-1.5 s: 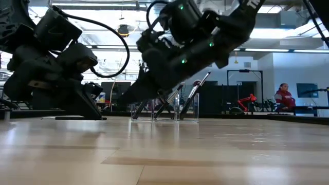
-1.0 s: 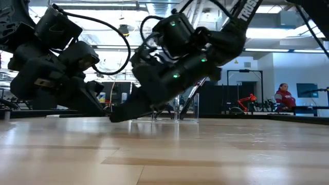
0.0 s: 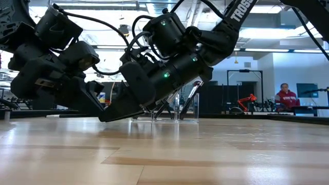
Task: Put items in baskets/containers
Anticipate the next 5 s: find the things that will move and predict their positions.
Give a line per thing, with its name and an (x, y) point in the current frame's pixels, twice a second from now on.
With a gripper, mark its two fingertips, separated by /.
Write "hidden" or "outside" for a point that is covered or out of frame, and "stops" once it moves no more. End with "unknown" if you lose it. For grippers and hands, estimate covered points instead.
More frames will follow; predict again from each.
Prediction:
thin black makeup brush: (78, 116) (76, 118) (73, 120) (77, 121) (78, 117) (81, 112) (84, 117) (94, 110) (103, 101) (108, 97) (112, 93)
robot's left gripper: (103, 114)/(103, 114) (103, 114)/(103, 114) (107, 108)/(103, 108) (84, 121)/(76, 120) (81, 124)/(74, 123) (81, 125)/(78, 124) (81, 125)/(78, 124) (85, 121)/(85, 121) (99, 107)/(99, 107) (112, 97)/(112, 96) (114, 97)/(114, 97)
robot's right gripper: (101, 118)/(105, 119) (103, 119)/(103, 119) (106, 123)/(106, 123) (112, 123)/(112, 123) (111, 118)/(111, 118) (114, 114)/(114, 114) (117, 118)/(118, 118) (123, 116)/(124, 116) (146, 78)/(148, 79) (122, 93)/(124, 91) (121, 95)/(122, 94)

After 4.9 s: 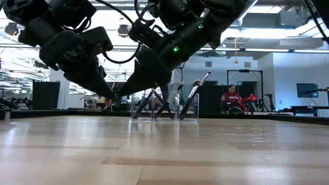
thin black makeup brush: (112, 93) hidden hidden hidden hidden (143, 21) (141, 34) (139, 46) (136, 60) (132, 74) (130, 90)
robot's left gripper: (113, 97)/(113, 96) (115, 98)/(115, 97) (124, 76)/(124, 75) (123, 39)/(123, 37) (139, 27)/(139, 25) (142, 21)/(142, 18) (143, 12)/(143, 12) (140, 26)/(140, 26) (138, 55)/(138, 55) (130, 69)/(130, 68) (129, 73)/(130, 72)
robot's right gripper: (120, 94)/(122, 92) (122, 97)/(122, 97) (152, 97)/(152, 97) (161, 36)/(162, 36) (148, 31)/(148, 31) (147, 29)/(147, 29) (147, 29)/(147, 29) (148, 55)/(150, 57) (168, 37)/(170, 41) (166, 46)/(168, 50) (164, 39)/(166, 43)

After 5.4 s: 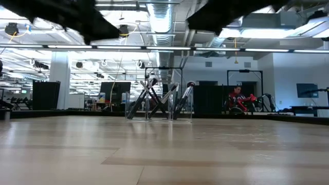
robot's left gripper: (121, 40)/(122, 36) (88, 35)/(87, 33) (90, 43)/(90, 42) (93, 55)/(92, 55) (93, 64)/(93, 64) stops
robot's right gripper: (184, 24)/(185, 29) (223, 29)/(222, 32) (253, 22)/(250, 26) (265, 34)/(261, 38) (263, 44)/(259, 48) stops

